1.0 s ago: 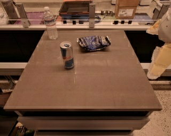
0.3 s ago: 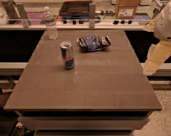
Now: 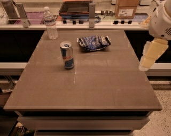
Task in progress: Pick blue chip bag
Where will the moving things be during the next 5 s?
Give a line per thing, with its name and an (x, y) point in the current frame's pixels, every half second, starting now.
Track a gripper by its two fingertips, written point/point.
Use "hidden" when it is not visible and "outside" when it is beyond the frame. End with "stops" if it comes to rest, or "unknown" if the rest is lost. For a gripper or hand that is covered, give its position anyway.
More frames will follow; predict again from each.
robot gripper with yellow fingers: (142, 69)/(140, 26) (134, 58)/(133, 17) (127, 52)/(126, 16) (119, 49)/(120, 18) (112, 46)/(113, 20) (108, 48)/(109, 24) (103, 50)/(105, 29) (102, 51)/(104, 31) (101, 53)/(103, 34) (100, 52)/(102, 34) (99, 50)/(101, 36)

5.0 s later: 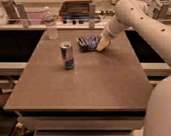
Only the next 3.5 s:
blue chip bag: (93, 42) (93, 42) (93, 40) (92, 38) (92, 35) (92, 31) (94, 25) (93, 20)
robot gripper with yellow fingers: (99, 50)/(101, 36) (99, 47)/(100, 39) (99, 44)/(100, 42) (99, 41)/(100, 39) (99, 38)/(99, 36) (99, 33)/(99, 31) (100, 27)/(101, 25) (101, 21)/(101, 19)

